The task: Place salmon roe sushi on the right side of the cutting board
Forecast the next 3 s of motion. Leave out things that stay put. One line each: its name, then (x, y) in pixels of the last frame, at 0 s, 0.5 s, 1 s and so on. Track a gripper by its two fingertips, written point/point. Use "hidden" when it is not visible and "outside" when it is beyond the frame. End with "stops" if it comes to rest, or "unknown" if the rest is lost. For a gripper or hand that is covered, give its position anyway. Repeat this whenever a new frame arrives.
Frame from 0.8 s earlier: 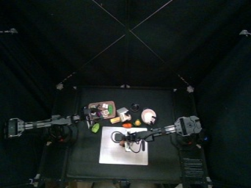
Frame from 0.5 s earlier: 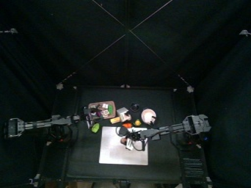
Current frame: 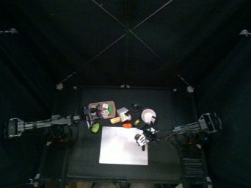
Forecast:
salmon roe sushi: (138, 137) (146, 138) (148, 138) (149, 139) hidden hidden hidden
white slotted spatula: (144, 138) (151, 139) (153, 139) (153, 141) (153, 142) (152, 143) (152, 144)
right gripper: (146, 138)/(144, 135) (154, 139)/(152, 136) (156, 141)/(155, 137) (155, 142)/(154, 139) (155, 143)/(154, 140) (154, 145)/(154, 141) (154, 146)/(153, 142)

